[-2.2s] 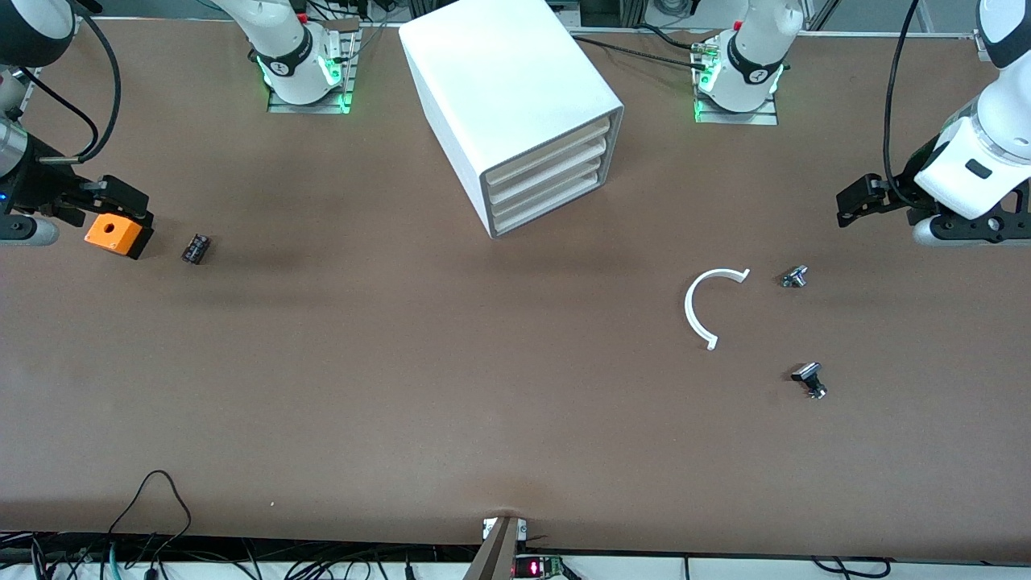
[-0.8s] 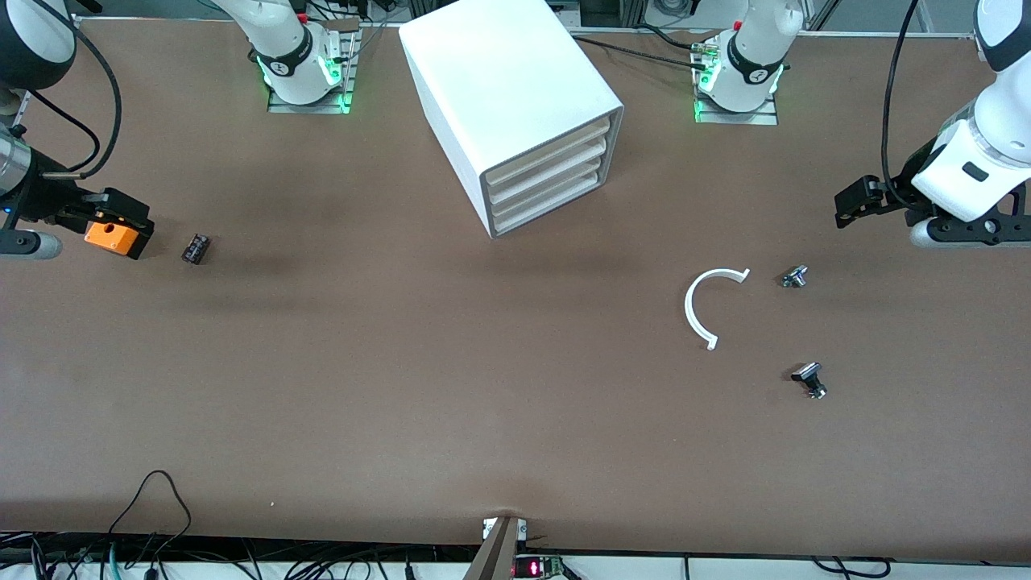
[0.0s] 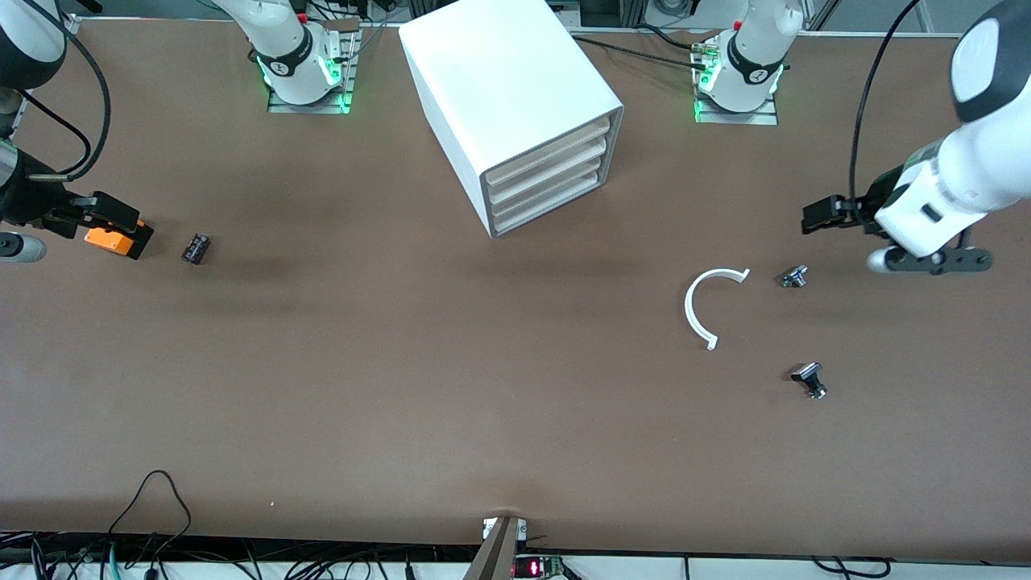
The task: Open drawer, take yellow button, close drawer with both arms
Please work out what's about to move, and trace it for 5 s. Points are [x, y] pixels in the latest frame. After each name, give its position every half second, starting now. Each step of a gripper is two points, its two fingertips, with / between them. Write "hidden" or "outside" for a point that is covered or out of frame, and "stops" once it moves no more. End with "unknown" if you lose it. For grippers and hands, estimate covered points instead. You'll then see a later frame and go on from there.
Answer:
white top drawer: [520, 89] [520, 89] [520, 89] [520, 89] [520, 89] [520, 89] [520, 89] [520, 89] [543, 138] [567, 177] [577, 194]
yellow button with black body: hidden hidden hidden hidden hidden hidden hidden hidden [540, 163] [564, 198] [574, 216]
robot's left gripper: [804, 227]/[861, 228] [697, 219]/[739, 223] [627, 184]/[658, 186] [594, 169]/[624, 177] [570, 147]/[595, 158] [567, 137]/[585, 147] [558, 130]/[571, 138] [561, 133]/[564, 137] [584, 176]/[587, 179] [618, 219]/[622, 221] [630, 248]/[647, 258]
robot's right gripper: [77, 233]/[139, 236] [112, 253]/[172, 253] [129, 260]/[188, 259] [129, 263]/[189, 261] [129, 264]/[190, 262] [130, 265]/[190, 263] [142, 267]/[202, 260] [170, 267]/[228, 257] [202, 291]/[261, 269] [280, 298]/[335, 266] [378, 267]/[417, 221]

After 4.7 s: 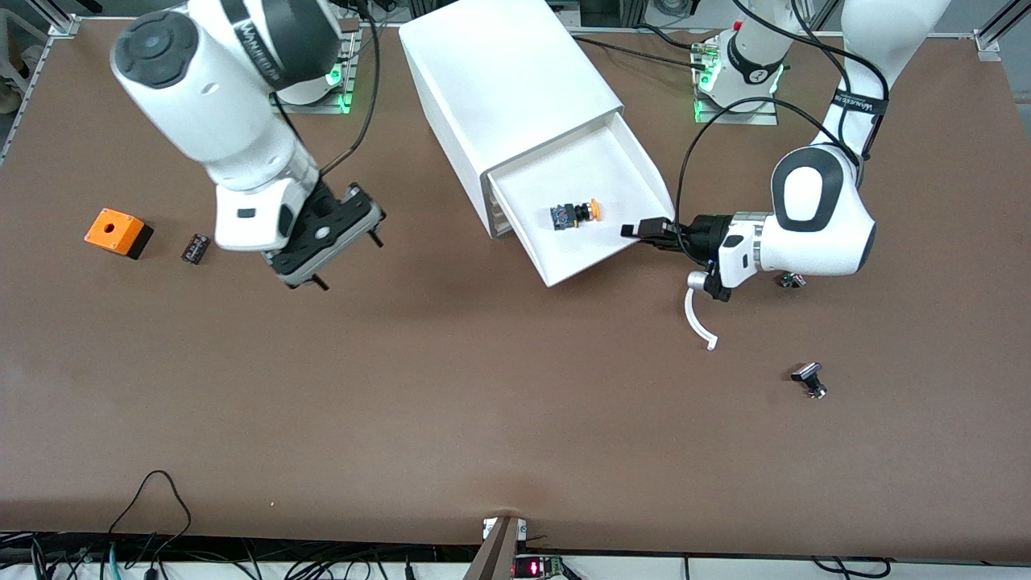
yellow button with black body: [575, 214] [574, 217] [574, 217] [574, 217] [574, 217] [574, 217] [574, 217] [573, 217] [560, 219] [524, 217] [439, 263]
robot's left gripper: [621, 231]/[628, 235] [656, 257]/[686, 278] [764, 284]/[805, 306] [850, 205]/[913, 228] [862, 192]/[931, 207] stops
robot's right gripper: [322, 286]/[372, 248] [433, 250]/[461, 201] [509, 237]/[511, 187] [558, 220]/[550, 175] [559, 231]/[550, 187] [561, 234]/[552, 191] [563, 237]/[555, 199] [567, 231]/[563, 211] [559, 231]/[556, 212] [521, 220]/[525, 199] [417, 274]/[430, 253]

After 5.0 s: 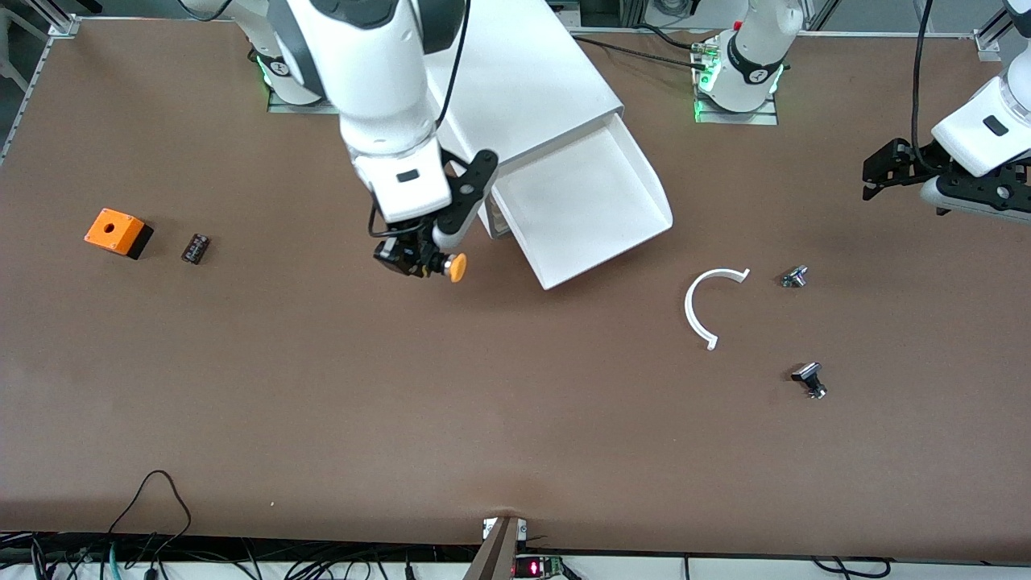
yellow button with black body: [440, 263] [396, 295] [344, 322] [306, 331] [270, 327] [263, 313] [251, 294] [246, 282] stops
robot's left gripper: [867, 195]/[935, 209] [867, 195]/[935, 209] [867, 195]/[935, 209] [865, 198]/[932, 212] [863, 199]/[931, 213] [862, 198]/[930, 213] [863, 198]/[931, 213] [863, 198]/[931, 213] [863, 198]/[931, 213] [862, 201]/[930, 216] [869, 224]/[935, 237]
robot's right gripper: [418, 274]/[431, 252] [380, 294]/[400, 278] [320, 317]/[342, 304] [299, 326]/[321, 315] [266, 320]/[287, 312] [247, 307]/[268, 302] [237, 284]/[256, 280] [231, 274]/[250, 270] [220, 294]/[262, 281] [203, 300]/[250, 285] [185, 284]/[237, 273]

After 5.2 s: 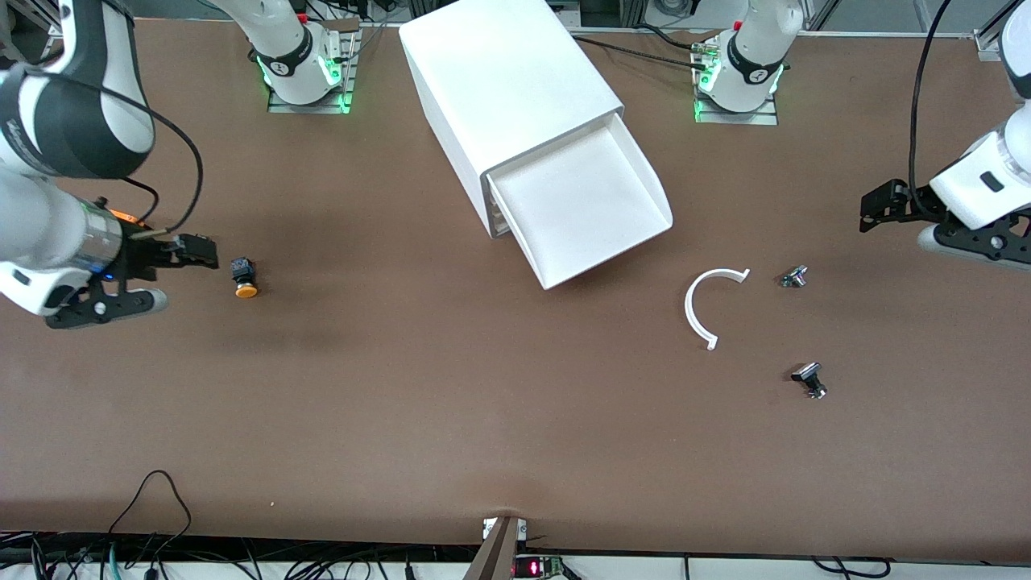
white top drawer: [577, 195] [577, 195] [577, 195] [576, 193] [566, 177] [548, 143] [533, 114] [521, 90] stops
robot's left gripper: [864, 227]/[928, 241] [819, 250]/[876, 262] [728, 266]/[781, 263] [654, 258]/[701, 247] [617, 235]/[662, 224] [586, 205]/[631, 197] [565, 170]/[609, 165] [566, 168]/[609, 163] [613, 233]/[657, 230] [689, 277]/[733, 272] [819, 245]/[877, 250]
robot's right gripper: [155, 274]/[212, 263] [88, 233]/[154, 225] [72, 220]/[138, 220] [63, 228]/[131, 228] stops

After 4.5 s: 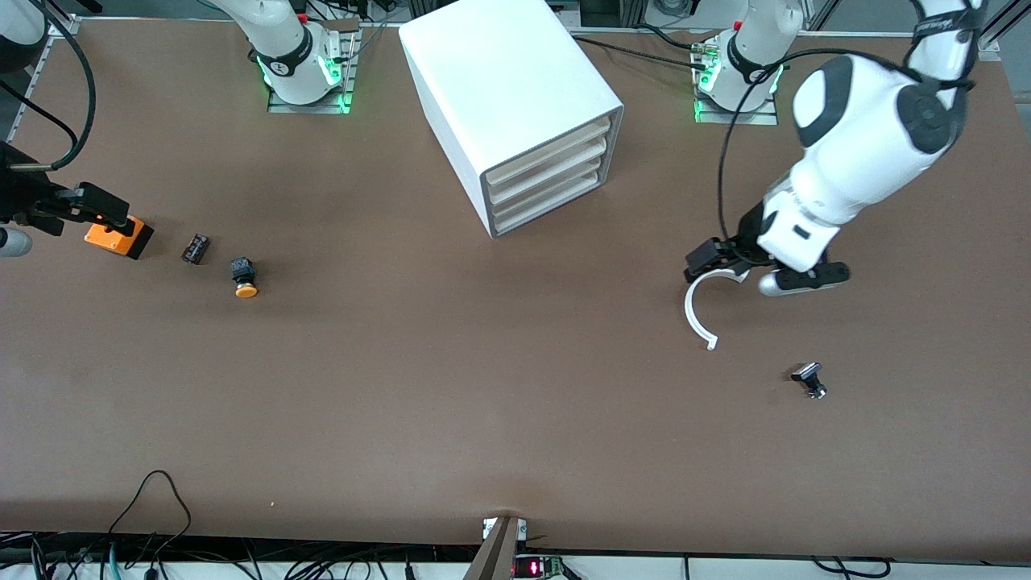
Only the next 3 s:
robot's left gripper: [690, 277]/[735, 272] [820, 244]/[879, 249] [843, 221]/[911, 228] stops

